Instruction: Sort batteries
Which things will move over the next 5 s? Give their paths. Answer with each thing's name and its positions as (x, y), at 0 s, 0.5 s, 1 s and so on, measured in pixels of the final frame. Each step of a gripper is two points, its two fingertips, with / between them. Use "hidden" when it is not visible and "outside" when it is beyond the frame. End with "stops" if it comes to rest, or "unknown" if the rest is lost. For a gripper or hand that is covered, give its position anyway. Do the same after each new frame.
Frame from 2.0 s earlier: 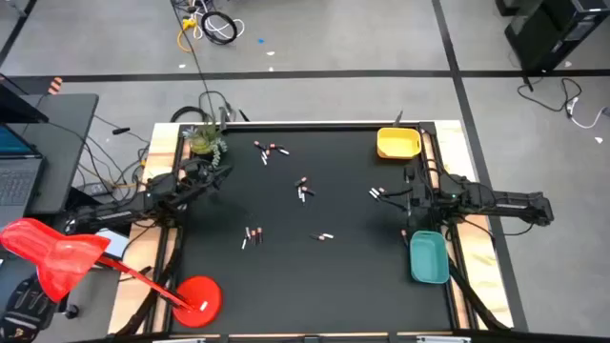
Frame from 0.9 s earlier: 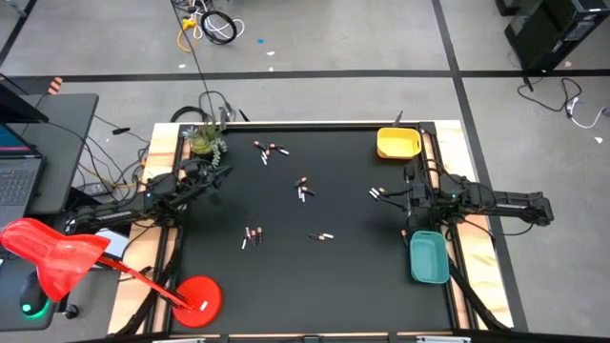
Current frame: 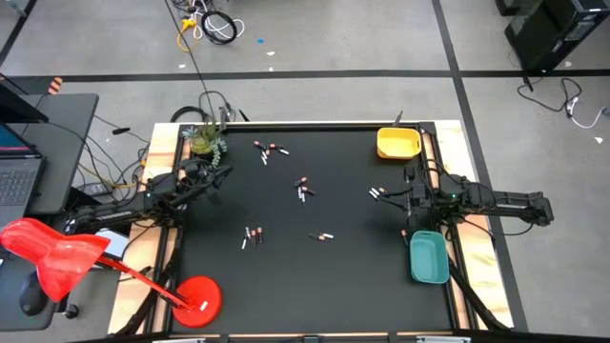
left gripper: (231, 166)/(233, 169) (231, 166)/(233, 169) (231, 166)/(233, 169) (231, 166)/(232, 168) (230, 165)/(232, 168) (230, 164)/(232, 167) (230, 163)/(231, 166) (229, 162)/(231, 165) (229, 162)/(231, 165) (221, 153)/(224, 156) (216, 150)/(219, 152)
right gripper: (379, 195)/(379, 198) (379, 195)/(379, 198) (379, 195)/(379, 198) (379, 195)/(379, 198) (379, 195)/(379, 198) (379, 195)/(379, 198) (379, 195)/(379, 198) (379, 195)/(379, 198) (381, 191)/(381, 194) (394, 180)/(393, 184) (394, 160)/(392, 163)

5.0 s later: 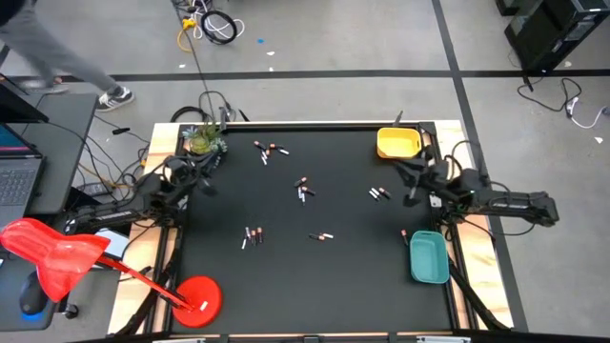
left gripper: (216, 150)/(219, 152) (214, 148)/(217, 151) (218, 150)/(221, 152) (225, 153)/(228, 156) (240, 155)/(245, 161) (251, 154)/(257, 163) (254, 155)/(260, 164) stops
right gripper: (394, 160)/(392, 163) (391, 156)/(389, 160) (395, 153)/(392, 159) (369, 163)/(367, 168) (345, 169)/(341, 178) (323, 179)/(320, 188) (305, 186)/(305, 194) (306, 206)/(309, 212) (322, 213)/(326, 219) (339, 223)/(344, 228) (359, 227)/(366, 232)

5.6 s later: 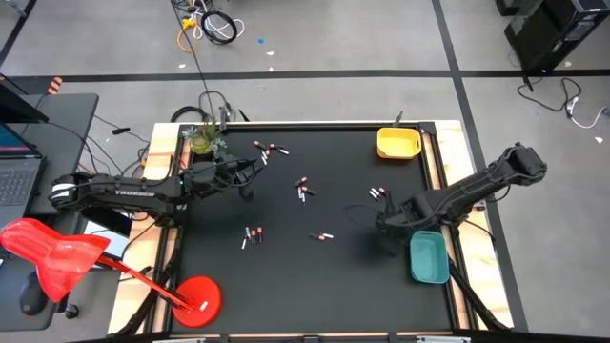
black and copper battery: hidden hidden (405, 237) (405, 237) hidden hidden hidden hidden hidden (383, 149) (383, 149)
right gripper: (383, 232)/(393, 237) (391, 234)/(400, 237) (398, 237)/(407, 237) (400, 235)/(405, 234) (393, 228)/(399, 227) (384, 216)/(389, 217) (381, 183)/(385, 183) (383, 149)/(387, 146) (382, 153)/(390, 147) (382, 189)/(379, 198) (387, 190)/(381, 199)

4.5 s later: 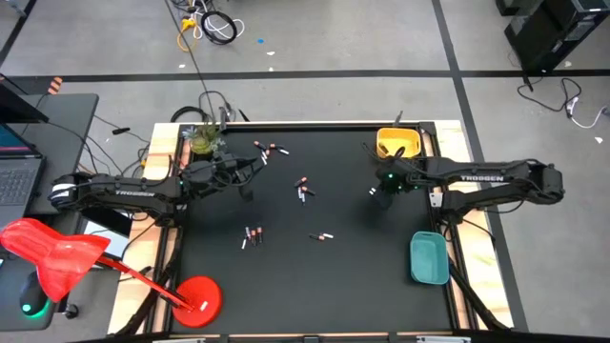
small silver battery: (374, 195) (373, 196) (369, 200) (366, 218) (364, 231) (364, 232) (364, 230) hidden hidden hidden hidden
small silver battery: (376, 192) (376, 193) (371, 197) (366, 210) (363, 223) (361, 224) (360, 223) hidden hidden hidden (362, 217)
left gripper: (258, 157)/(264, 166) (259, 159)/(264, 169) (259, 159)/(265, 169) (260, 163)/(265, 172) (264, 165)/(269, 175) stops
right gripper: (382, 189)/(379, 198) (387, 190)/(381, 199) (386, 191)/(382, 197) (390, 186)/(387, 191) (393, 151)/(391, 155) (384, 174)/(384, 182) (372, 210)/(375, 221) (366, 231)/(370, 241) (365, 229)/(368, 237) (375, 232)/(377, 236) (386, 233)/(389, 238)

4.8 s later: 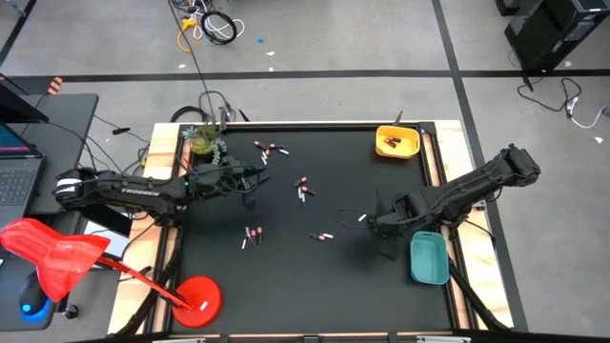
right gripper: (389, 235)/(391, 239) (381, 229)/(385, 235) (374, 223)/(380, 231) (364, 217)/(371, 226) (360, 215)/(366, 222) (361, 212)/(365, 217) (361, 206)/(364, 210) (362, 202)/(364, 206) (376, 214)/(378, 218) (415, 242)/(418, 245) (417, 245)/(423, 251)

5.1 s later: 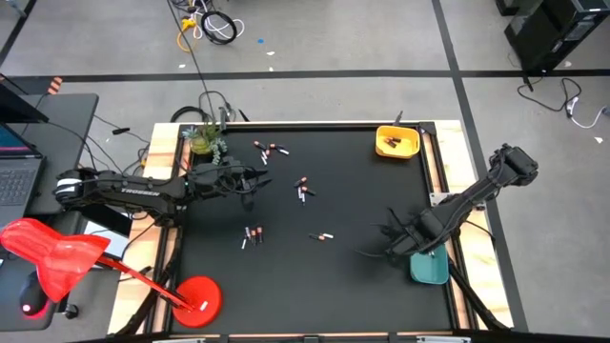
small silver battery: (328, 235) (328, 235) hidden hidden hidden hidden (431, 257) stops
right gripper: (415, 244)/(422, 251) (340, 233)/(344, 244) (329, 231)/(331, 241) (331, 233)/(332, 238) (348, 231)/(349, 236) (403, 248)/(405, 252) (423, 251)/(423, 258) (373, 241)/(372, 251) (324, 233)/(323, 244) (322, 230)/(321, 236) (336, 212)/(335, 218)

